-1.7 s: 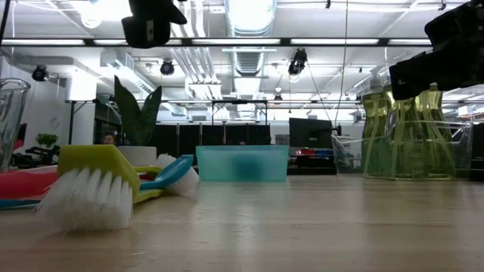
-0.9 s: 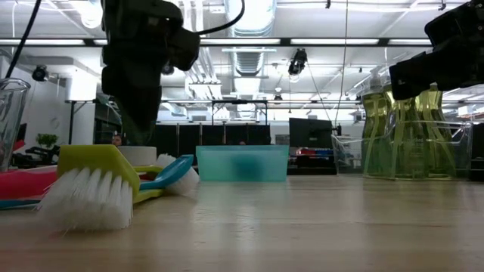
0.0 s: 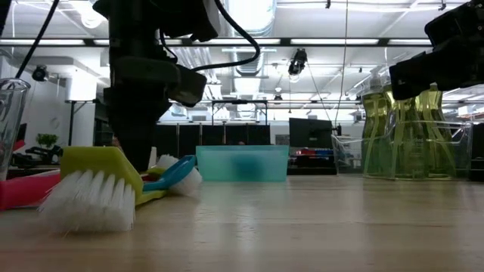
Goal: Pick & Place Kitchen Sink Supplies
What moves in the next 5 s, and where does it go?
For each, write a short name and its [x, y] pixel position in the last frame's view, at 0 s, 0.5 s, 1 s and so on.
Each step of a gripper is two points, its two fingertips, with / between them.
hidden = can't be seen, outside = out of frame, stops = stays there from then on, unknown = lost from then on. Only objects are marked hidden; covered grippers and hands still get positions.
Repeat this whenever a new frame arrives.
yellow-green dish brush: [117, 174] [129, 174] [140, 174] [150, 167] [156, 149] [163, 131] [166, 121] hidden hidden hidden hidden
red dish brush: [64, 185] [73, 187] [82, 188] [87, 189] stops
blue dish brush: [117, 187] [130, 187] [143, 187] [152, 187] stops
yellow-green dish brush: [101, 190] [107, 191] [113, 193] [117, 193] stops
robot's left gripper: [138, 170]/[142, 168] [156, 168]/[160, 165] [174, 169]/[176, 162] [175, 172]/[176, 171] [174, 164]/[174, 164] [176, 150]/[176, 150] [198, 66]/[198, 66] outside outside outside outside

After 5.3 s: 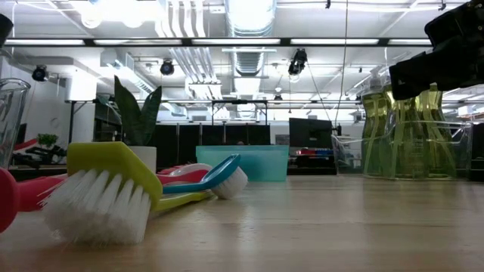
red dish brush: [89, 187] [89, 187] [89, 187] [89, 187] [88, 187] [86, 184] [105, 167] [140, 111] [113, 49] [36, 10] [9, 44]
robot's left gripper: outside outside outside [177, 107]/[197, 83] [168, 153]/[191, 138] [159, 190]/[177, 186] [178, 177]/[181, 176] [212, 133]/[215, 131] [171, 48]/[174, 45] outside outside

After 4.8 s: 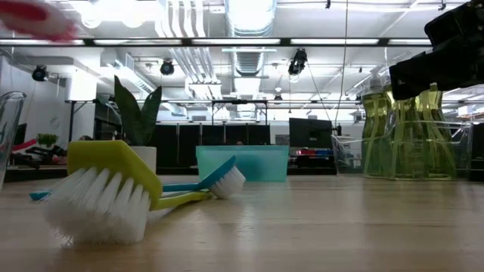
red dish brush: [11, 15] [6, 86] [5, 147] [8, 159] stops
clear plastic bin: [7, 138] [7, 138] [11, 142] [19, 147] stops
robot's left gripper: outside outside outside outside [5, 23]/[16, 5] outside outside [202, 47]/[208, 35] [182, 99]/[183, 95] [165, 156]/[160, 156] [176, 163]/[170, 165]

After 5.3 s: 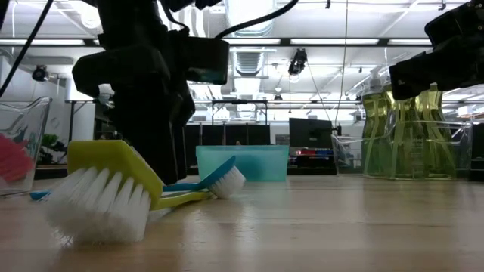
blue dish brush: [151, 187] [151, 187] [151, 187] [150, 187] [143, 187] [142, 187] [142, 187] [146, 186] [151, 183] [153, 158] [109, 89]
robot's left gripper: [181, 170]/[173, 172] [177, 180]/[169, 185] [172, 190]/[166, 192] [171, 189]/[169, 189] [188, 129]/[188, 128] [195, 74]/[195, 74] [178, 142]/[174, 137] [176, 185]/[169, 185] [175, 190]/[174, 191] [181, 161]/[179, 161] [154, 79]/[152, 76]

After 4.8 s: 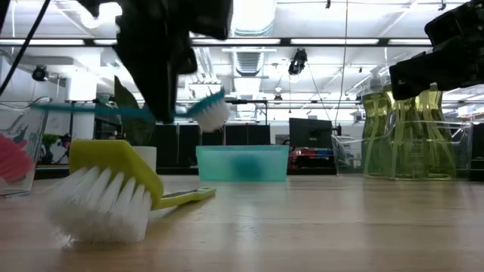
blue dish brush: [141, 113] [59, 51] [17, 56] [3, 99] [4, 114] [5, 113] [2, 110] stops
yellow-green dish brush: [119, 192] [119, 192] [119, 192] [119, 192] [119, 192] [119, 192] [119, 192] [119, 192] [119, 192] [134, 193] [140, 190]
robot's left gripper: [165, 114]/[163, 113] [81, 47]/[79, 44] outside outside outside outside outside [181, 6]/outside [168, 128]/[180, 107] [177, 183]/[190, 171] [171, 193]/[180, 188]

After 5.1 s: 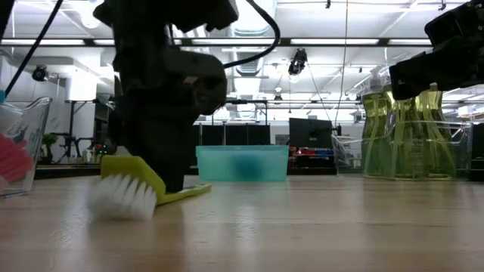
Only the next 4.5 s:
yellow-green dish brush: [140, 189] [149, 184] [145, 184] [128, 185] [126, 185] [135, 159] [113, 131] [69, 114] [25, 96] [4, 88]
robot's left gripper: [168, 188]/[177, 184] [185, 169]/[195, 164] [180, 178]/[199, 172] [172, 189]/[184, 188] [175, 189]/[177, 189] [191, 169]/[193, 168] [124, 69]/[124, 63] outside outside outside

